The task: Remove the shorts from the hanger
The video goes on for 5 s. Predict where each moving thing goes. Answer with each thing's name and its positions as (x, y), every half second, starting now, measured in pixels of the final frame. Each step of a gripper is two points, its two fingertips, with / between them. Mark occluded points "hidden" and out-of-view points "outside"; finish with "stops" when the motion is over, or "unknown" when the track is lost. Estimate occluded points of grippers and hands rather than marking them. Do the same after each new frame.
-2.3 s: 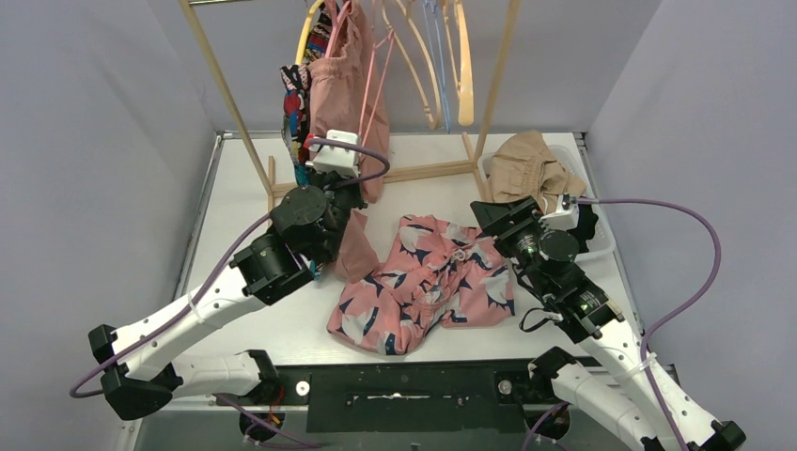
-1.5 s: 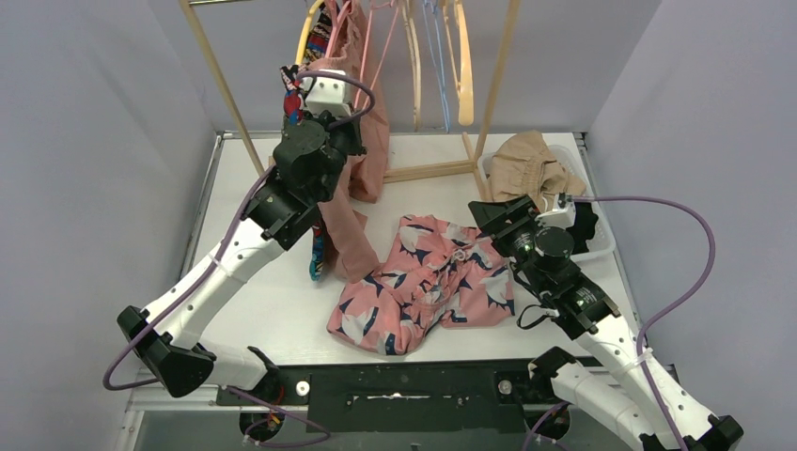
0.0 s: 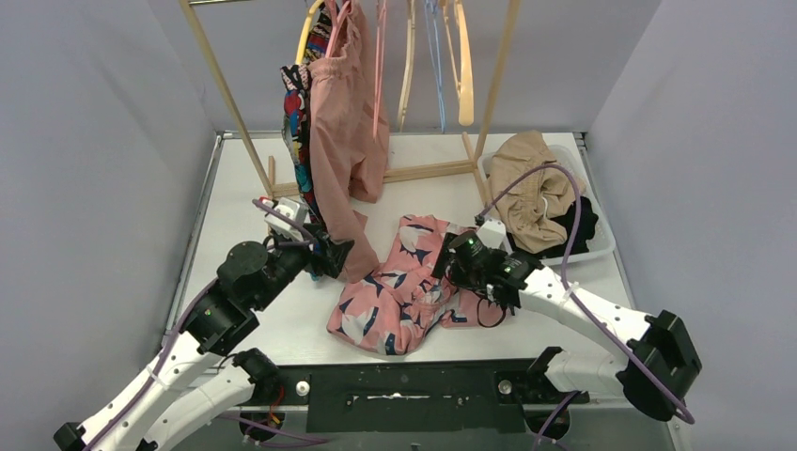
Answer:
pink shorts with navy and white pattern: (421, 284) (421, 284) (430, 278) (441, 271) (453, 263) (508, 214) (548, 184) (540, 205) (519, 221) (524, 220) (534, 218)
robot's left gripper: (322, 224)/(351, 237) (314, 245)/(343, 257) (305, 246)/(335, 255) (301, 245)/(332, 253) stops
robot's right gripper: (439, 268)/(472, 279) (423, 273)/(456, 281) (435, 278)/(439, 279) (445, 255)/(447, 255) (475, 214)/(477, 214) (575, 142)/(577, 143) (626, 89)/(629, 90) (573, 170)/(575, 170) (538, 203)/(544, 205) (549, 168)/(585, 180) (456, 239)/(492, 245)

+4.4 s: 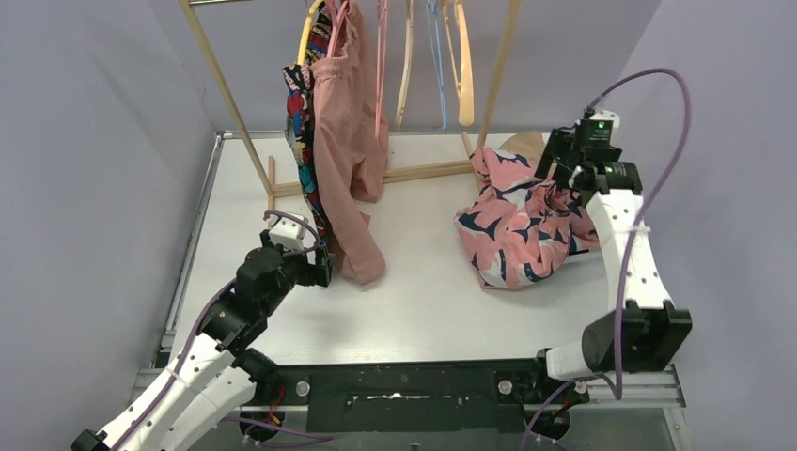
pink shorts with navy and white pattern: (523, 221) (533, 218) (539, 217) (539, 216) (539, 210) (538, 199) (536, 199) (536, 206) (541, 215) stops
thick wooden hanger: (461, 60) (461, 60) (460, 60) (453, 61) (448, 61) stops
robot's left gripper: (302, 245)/(332, 253) (300, 244)/(330, 252) (297, 243)/(328, 250) (296, 242)/(326, 249) (296, 242)/(326, 249) (296, 242)/(326, 249) (296, 242)/(326, 249) (295, 242)/(326, 249) (295, 242)/(325, 249) (292, 241)/(323, 247) (287, 236)/(318, 241)
robot's right gripper: (547, 172)/(581, 183) (461, 236)/(496, 241) (453, 225)/(486, 239) (481, 234)/(485, 236) (495, 209)/(495, 209) (563, 169)/(563, 169) (539, 209)/(540, 209) (540, 178)/(560, 189) (503, 200)/(510, 204) (497, 211)/(508, 216) (504, 179)/(530, 190)

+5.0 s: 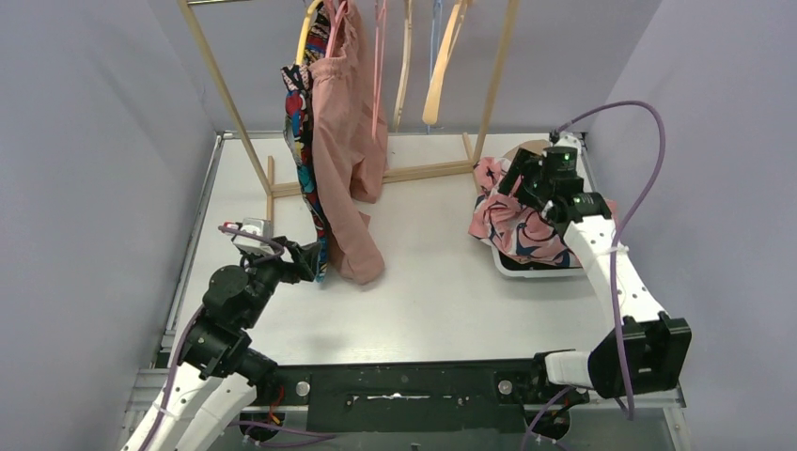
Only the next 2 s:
robot's left gripper: (287, 235)/(318, 241) (295, 202)/(326, 205) (311, 191)/(340, 191) (292, 183)/(323, 179) unknown
robot's right gripper: (503, 185)/(530, 195) (485, 216)/(510, 222) (484, 218)/(511, 221) (491, 210)/(524, 215) unknown

